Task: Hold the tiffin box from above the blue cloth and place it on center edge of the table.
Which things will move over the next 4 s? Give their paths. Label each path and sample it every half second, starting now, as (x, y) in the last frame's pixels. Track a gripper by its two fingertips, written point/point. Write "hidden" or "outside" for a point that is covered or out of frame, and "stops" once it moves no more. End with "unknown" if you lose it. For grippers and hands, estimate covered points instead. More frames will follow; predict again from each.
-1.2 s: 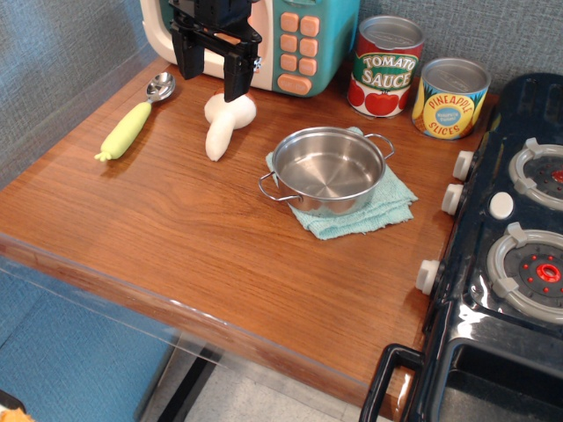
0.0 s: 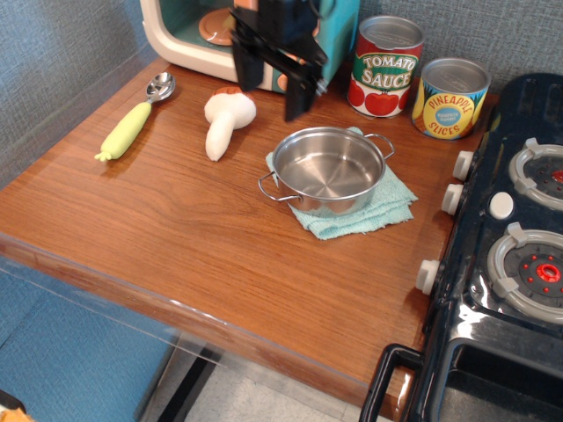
steel pot with two handles: (328, 171) (328, 171) (328, 171) (304, 182) (264, 199) (224, 216) (206, 224) (200, 229) (200, 232)
black robot gripper: (248, 89)/(294, 119) (256, 128)/(301, 156) (262, 155)/(292, 173) (243, 170)/(263, 182) (206, 180)/(223, 190) (169, 190)/(183, 197) (151, 200)/(164, 208) (133, 182)/(165, 201) (121, 160)/(172, 189)

